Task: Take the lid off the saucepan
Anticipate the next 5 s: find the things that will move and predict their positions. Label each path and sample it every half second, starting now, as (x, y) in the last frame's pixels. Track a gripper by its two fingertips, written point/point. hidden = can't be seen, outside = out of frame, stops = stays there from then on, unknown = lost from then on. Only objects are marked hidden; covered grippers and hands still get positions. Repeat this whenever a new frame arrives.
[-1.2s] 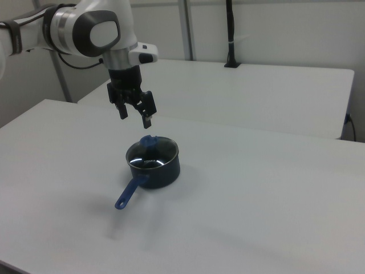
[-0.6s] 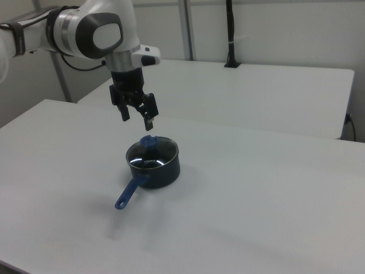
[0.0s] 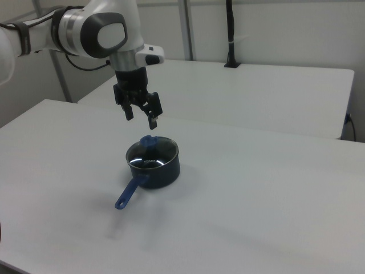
glass lid with blue knob: (152, 152) (152, 152) (152, 152) (152, 152) (152, 152) (151, 152) (151, 151) (159, 150) (168, 148) (187, 169) (207, 192)
robot gripper: (130, 119)/(153, 128) (134, 124)/(157, 132) (138, 128)/(161, 135) (139, 134)/(161, 140) (139, 139)/(159, 144) (141, 140)/(157, 144) (142, 140)/(156, 144) (150, 139)/(165, 142) (159, 137)/(175, 140) (177, 156)/(194, 161) (196, 179)/(215, 184)

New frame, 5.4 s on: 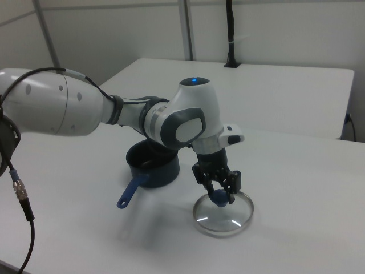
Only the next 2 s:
robot gripper: (212, 196)/(231, 203) (210, 199)/(231, 205) (192, 186)/(214, 193) (152, 156)/(176, 162) (116, 128)/(142, 135)

